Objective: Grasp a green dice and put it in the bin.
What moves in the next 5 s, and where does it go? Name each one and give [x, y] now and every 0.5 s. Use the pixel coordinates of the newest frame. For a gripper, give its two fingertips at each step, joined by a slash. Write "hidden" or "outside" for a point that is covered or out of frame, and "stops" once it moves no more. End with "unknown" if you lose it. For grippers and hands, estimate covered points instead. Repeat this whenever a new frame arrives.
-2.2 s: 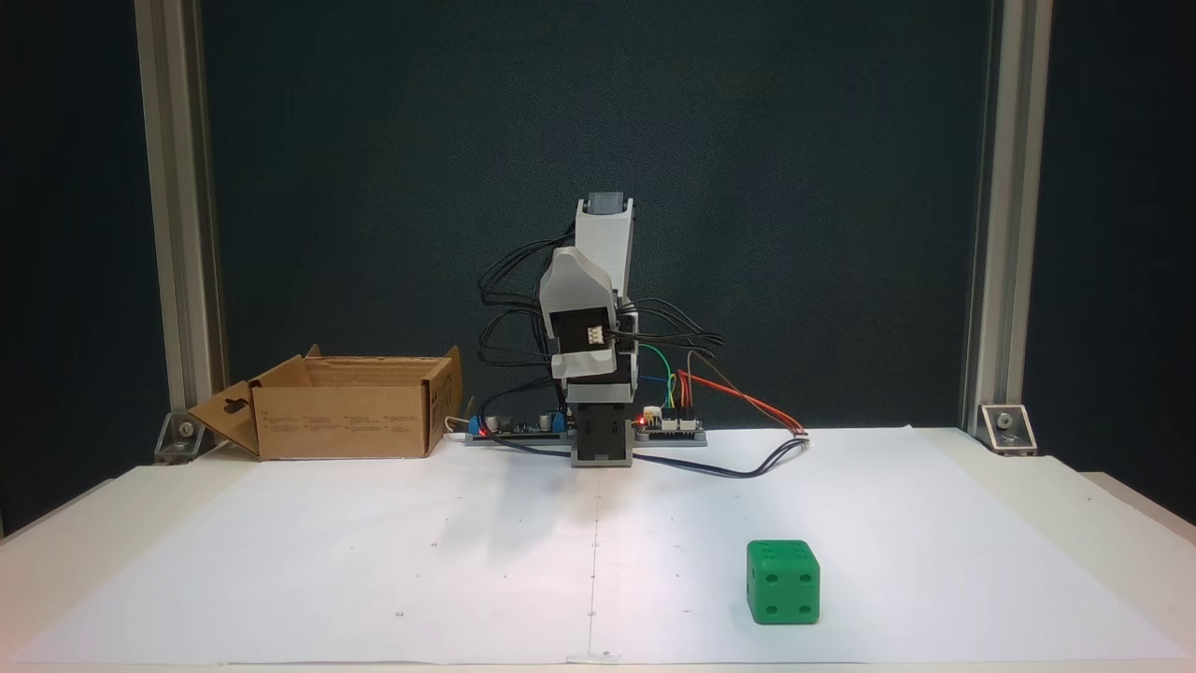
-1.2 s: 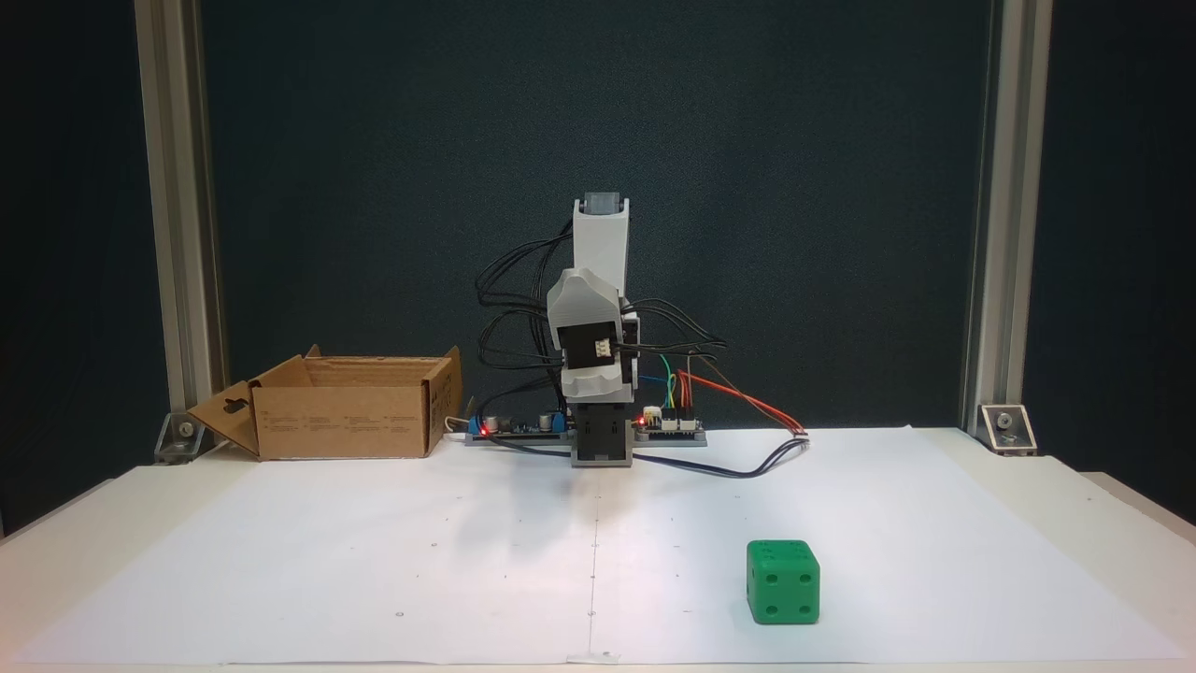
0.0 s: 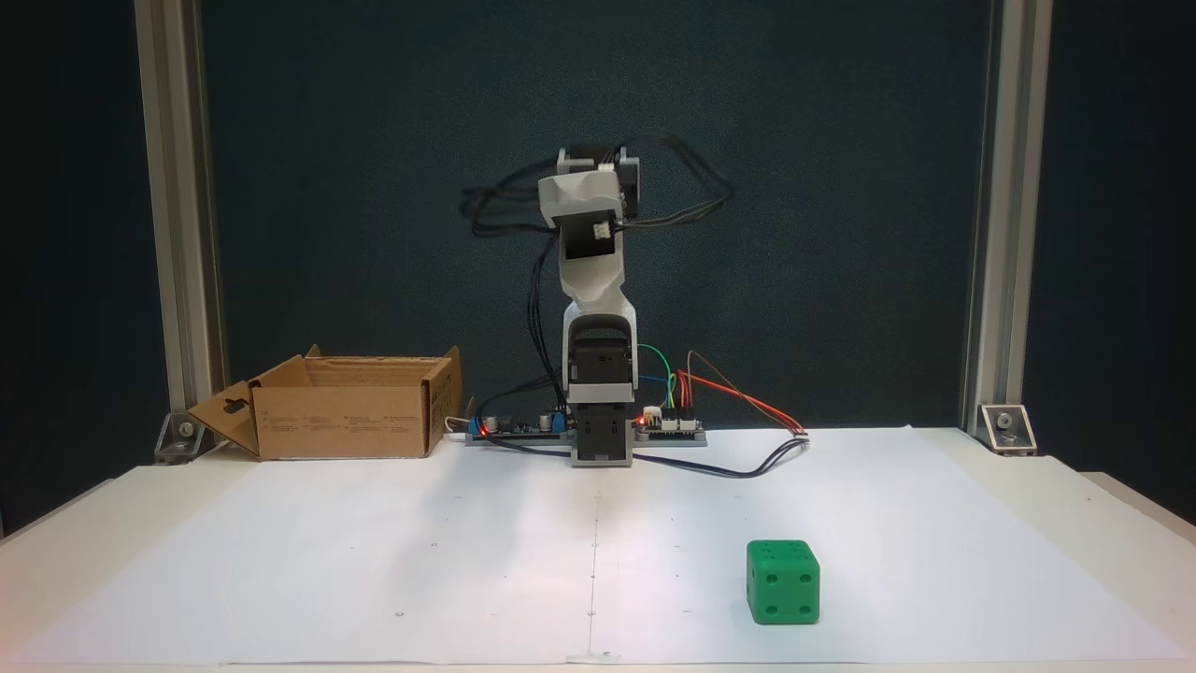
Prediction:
gripper: [581, 124]/[592, 217] [679, 352]/[677, 381] [751, 323]/[739, 359] [788, 378]/[773, 401] [839, 383]/[822, 409] [856, 405]/[838, 431] [830, 419]/[816, 438] [841, 507]/[823, 508] [877, 590]/[850, 576] [873, 623]/[848, 605] [867, 639]/[843, 618]

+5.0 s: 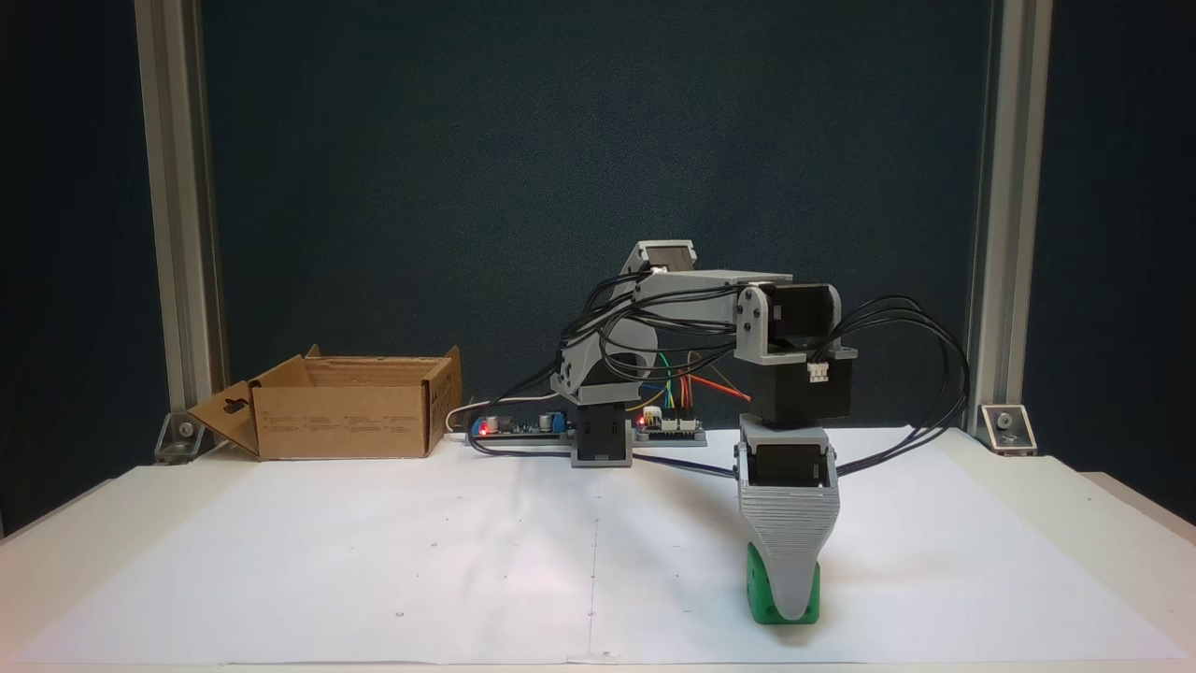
green dice: [783, 581] [783, 581] [781, 580] [750, 556] [624, 459] [497, 362] [396, 284] hidden hidden hidden hidden
gripper: [867, 639]/[843, 618] [858, 641]/[837, 619] [853, 641]/[838, 626] [831, 639]/[822, 628] [766, 304]/[768, 327] [440, 285]/[466, 309] [299, 265]/[327, 284] [286, 347]/[312, 359] [270, 355]/[312, 372] [225, 174]/[271, 237] [526, 205]/[541, 286]

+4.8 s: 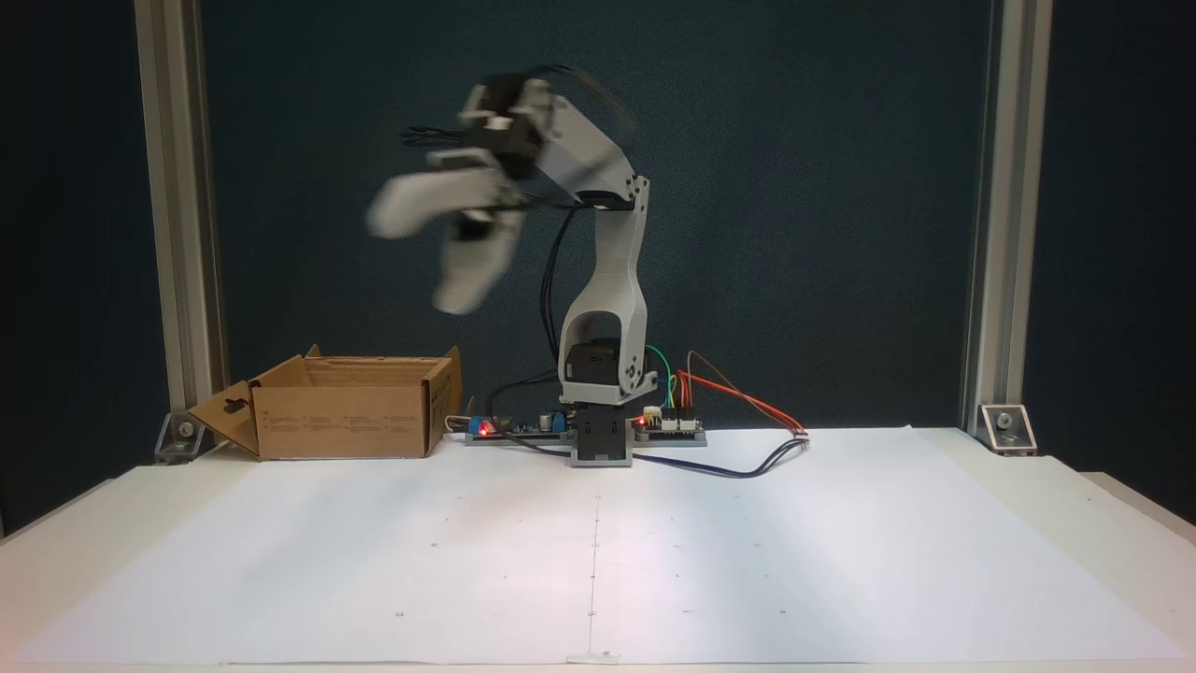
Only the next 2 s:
gripper: [338, 163]/[381, 243] [563, 209]/[570, 297] [568, 252]/[572, 340] [563, 218]/[562, 302] [569, 226]/[566, 304]

